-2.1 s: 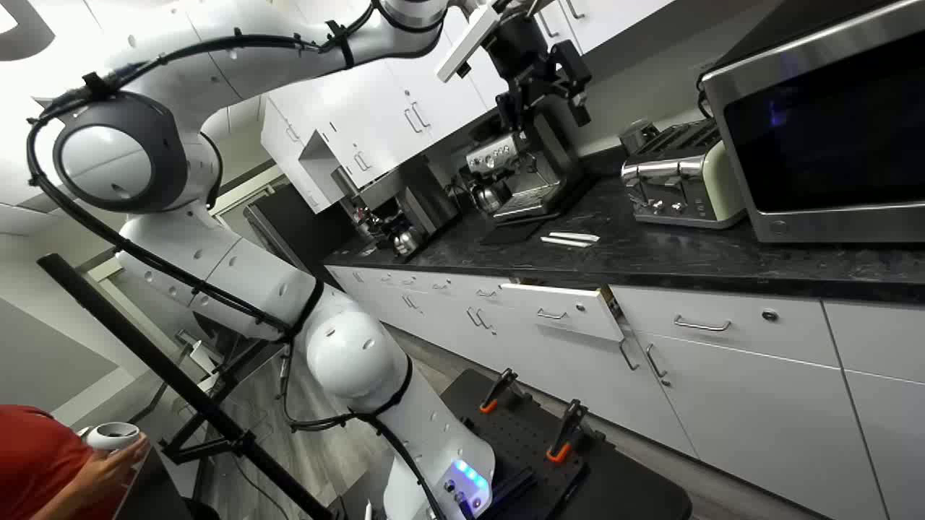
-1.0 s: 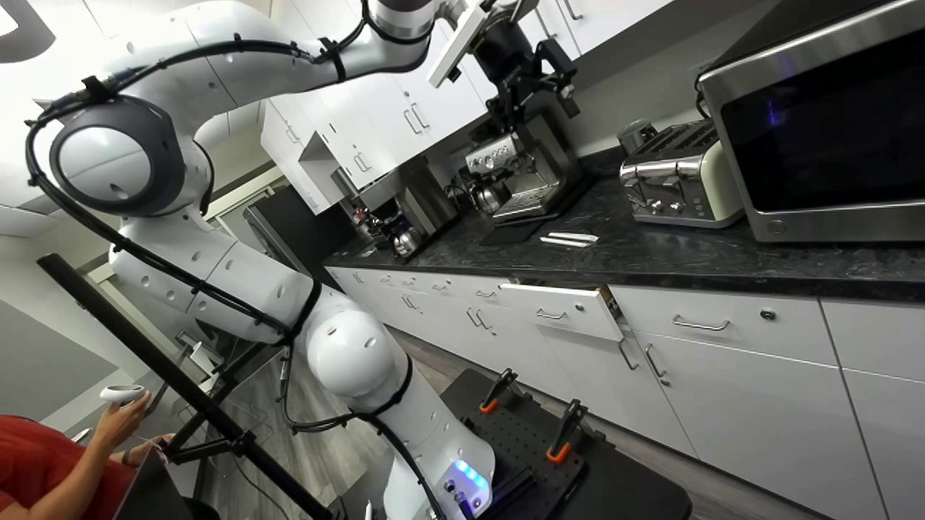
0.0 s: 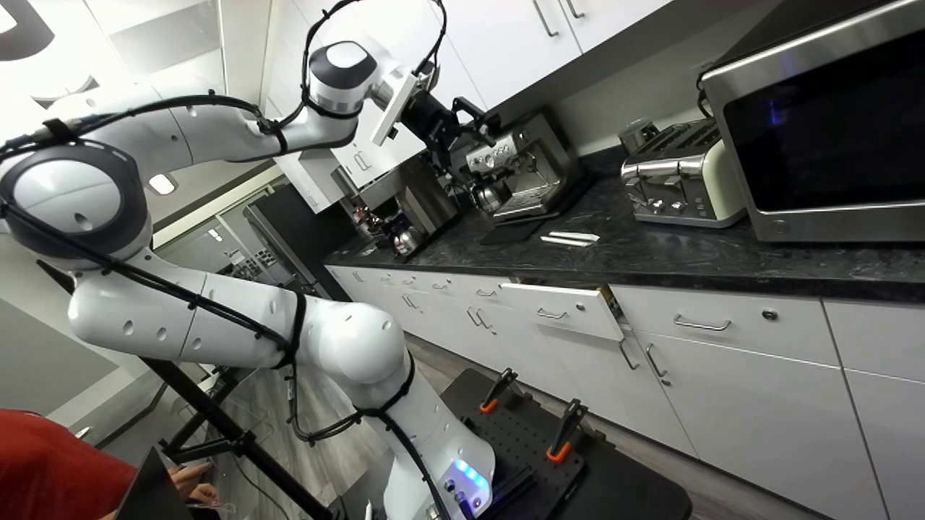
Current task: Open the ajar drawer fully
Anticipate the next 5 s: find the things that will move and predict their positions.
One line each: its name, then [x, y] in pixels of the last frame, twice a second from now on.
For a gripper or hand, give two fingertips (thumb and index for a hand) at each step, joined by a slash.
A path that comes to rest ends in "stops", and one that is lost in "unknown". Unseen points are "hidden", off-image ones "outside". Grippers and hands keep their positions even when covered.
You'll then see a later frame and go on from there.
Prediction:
white VR controller: hidden hidden hidden [178, 480] [205, 489] [205, 506] [203, 514] [206, 516] [209, 518] [197, 515] [194, 517]
hand on the right: [207, 467]/[217, 497] [208, 484]/[215, 501] [226, 469]/[222, 496] [212, 482]/[221, 498] outside [214, 484]/[224, 498] stops
gripper: [494, 147]/[467, 181] [462, 180]/[444, 209] [455, 191]/[438, 219] [441, 219]/[433, 247] [434, 238]/[428, 266] [443, 244]/[439, 273] [448, 269]/[445, 296] [450, 269]/[447, 297] [466, 280]/[467, 307] [474, 300]/[475, 326] [480, 301]/[484, 327]

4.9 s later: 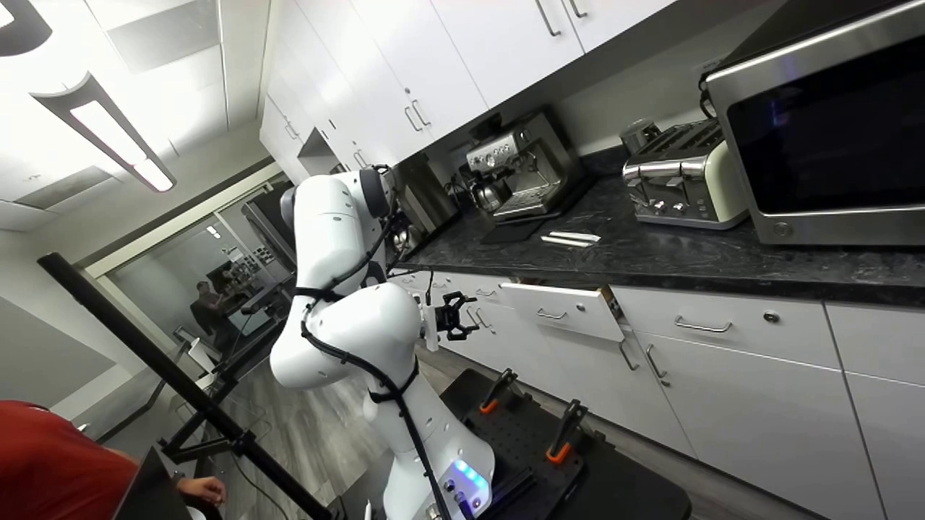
white-fronted wooden cutlery drawer: [567, 305] [567, 305] [567, 305] [567, 305] [567, 305] [567, 305] [567, 305] [567, 305] [566, 306] [560, 312] [549, 324]
white VR controller: [194, 517] hidden hidden [186, 490] [192, 497] [192, 497] [191, 497] [189, 500] [135, 510] [92, 516] [58, 517]
gripper: [476, 301]/[478, 327] [493, 313]/[501, 339] [498, 315]/[511, 338] [507, 310]/[521, 332] [525, 300]/[540, 322] [528, 299]/[544, 321] [531, 299]/[544, 316] [540, 311]/[544, 316] [542, 313]/[543, 316] [533, 324]/[534, 326] [515, 343]/[517, 346]

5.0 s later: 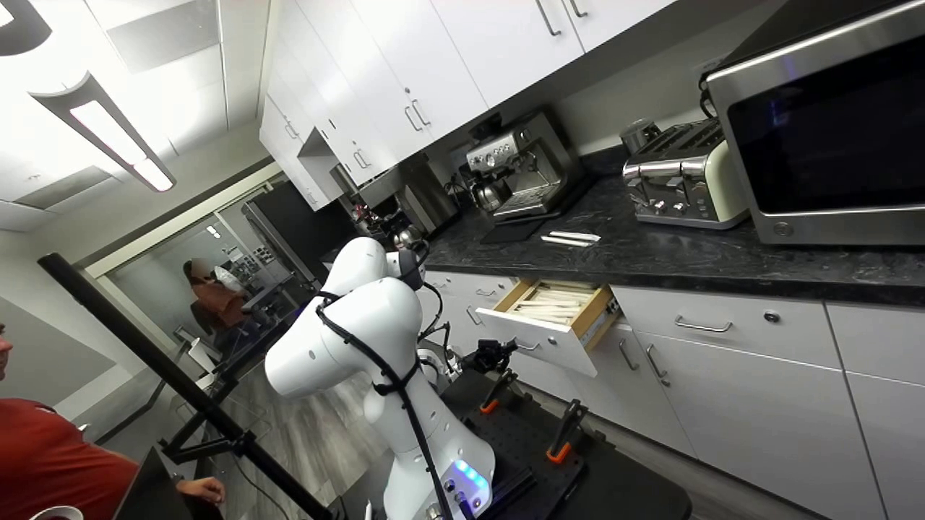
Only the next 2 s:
white VR controller: [58, 517] hidden [26, 465] [27, 460] [27, 456]
gripper: [515, 343]/[517, 346] [502, 359]/[503, 361] [491, 359]/[499, 372] [446, 340]/[459, 366] [433, 327]/[447, 353]

